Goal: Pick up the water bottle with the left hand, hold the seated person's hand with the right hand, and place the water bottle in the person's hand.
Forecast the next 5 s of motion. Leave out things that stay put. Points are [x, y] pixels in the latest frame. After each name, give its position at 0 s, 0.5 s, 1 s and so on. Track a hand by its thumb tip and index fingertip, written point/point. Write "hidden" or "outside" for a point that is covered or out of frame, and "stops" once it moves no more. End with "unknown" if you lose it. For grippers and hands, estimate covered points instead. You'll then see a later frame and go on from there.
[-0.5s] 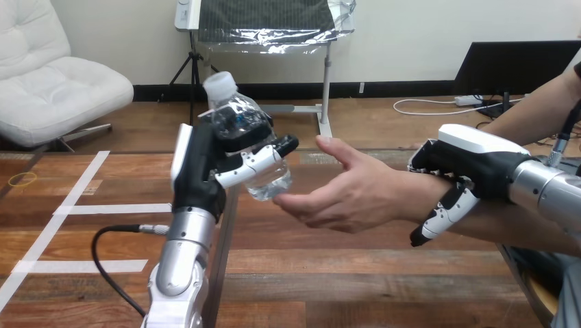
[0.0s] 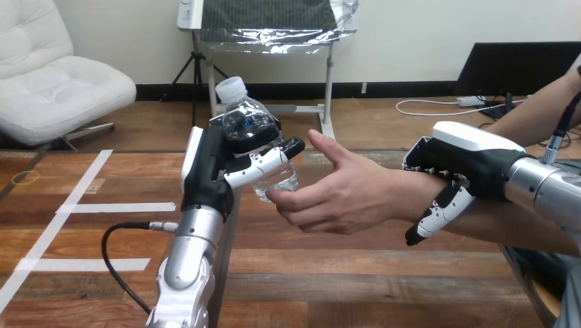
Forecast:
clear water bottle with white cap: [256, 142] [268, 142] [279, 142] [285, 141] [289, 140] [294, 138] [301, 135] [310, 133] [316, 134] [320, 138] [325, 143]
left robot hand: [301, 144]/[276, 124] [313, 142]/[287, 122] [325, 140]/[298, 121] [331, 140]/[304, 120] [335, 140]/[308, 119] [342, 139]/[316, 113] [351, 139]/[325, 107] [358, 138]/[334, 96] [354, 132]/[334, 82] [312, 127]/[317, 85] [274, 125]/[299, 90]
right robot hand: [409, 242]/[406, 168] [403, 242]/[400, 167] [398, 241]/[395, 167] [398, 242]/[395, 168] [399, 243]/[396, 169] [400, 244]/[397, 169] [402, 245]/[398, 170] [405, 248]/[399, 173] [400, 248]/[395, 177] [393, 230]/[391, 177] [392, 215]/[391, 175]
person's hand: [310, 132]/[267, 193] [310, 124]/[265, 190] [310, 117]/[264, 186] [312, 115]/[268, 185] [314, 116]/[273, 185] [320, 115]/[279, 184] [326, 113]/[284, 182] [334, 113]/[288, 181] [341, 116]/[292, 180] [346, 121]/[296, 177] [351, 127]/[301, 178]

